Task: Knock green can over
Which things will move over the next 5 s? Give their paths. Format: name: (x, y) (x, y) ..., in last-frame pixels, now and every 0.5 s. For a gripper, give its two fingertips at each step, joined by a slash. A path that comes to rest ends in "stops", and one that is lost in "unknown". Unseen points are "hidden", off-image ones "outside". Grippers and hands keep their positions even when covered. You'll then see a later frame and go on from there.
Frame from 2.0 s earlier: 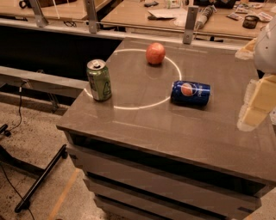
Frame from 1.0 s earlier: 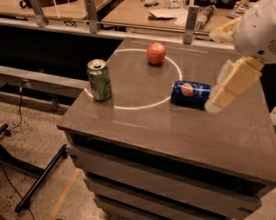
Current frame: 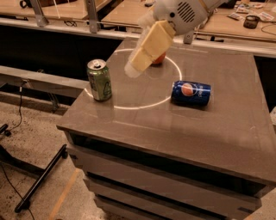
robot gripper: (131, 73)/(140, 23) (110, 80)/(128, 35) (97, 86)/(124, 42) (97, 92)/(126, 50) (92, 93)/(122, 52) (78, 96)/(114, 49) (67, 94)/(106, 45) (58, 90)/(100, 43) (57, 87)/(99, 43) (62, 86)/(101, 42) (70, 84)/(104, 43)

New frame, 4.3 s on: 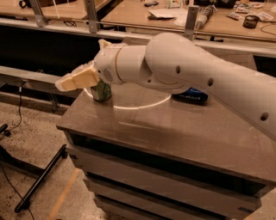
green can: (99, 80) (99, 80) (99, 80) (99, 80) (99, 80) (99, 80) (99, 80) (102, 81) (111, 81) (116, 78) (122, 74)
robot gripper: (59, 86)/(100, 42) (67, 85)/(103, 43) (75, 83)/(106, 44) (81, 83)/(108, 45) (82, 83)/(106, 48) (82, 82)/(102, 53) (82, 78)/(95, 59) (86, 78)/(99, 60) (95, 77)/(109, 61) (100, 75)/(112, 58) (105, 72)/(116, 53)

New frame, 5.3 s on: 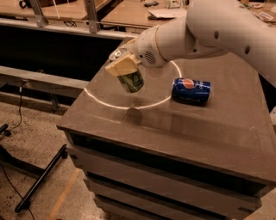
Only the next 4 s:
green can: (127, 71) (132, 78) (135, 86) (135, 89) (134, 91) (132, 92) (129, 92) (124, 95) (119, 98)
robot gripper: (108, 70)/(119, 50) (112, 79)/(121, 59) (115, 87)/(122, 67) (115, 91)/(121, 71) (113, 93)/(119, 72) (110, 95)/(116, 75) (108, 100)/(113, 79) (105, 103)/(111, 81) (102, 106)/(108, 84)

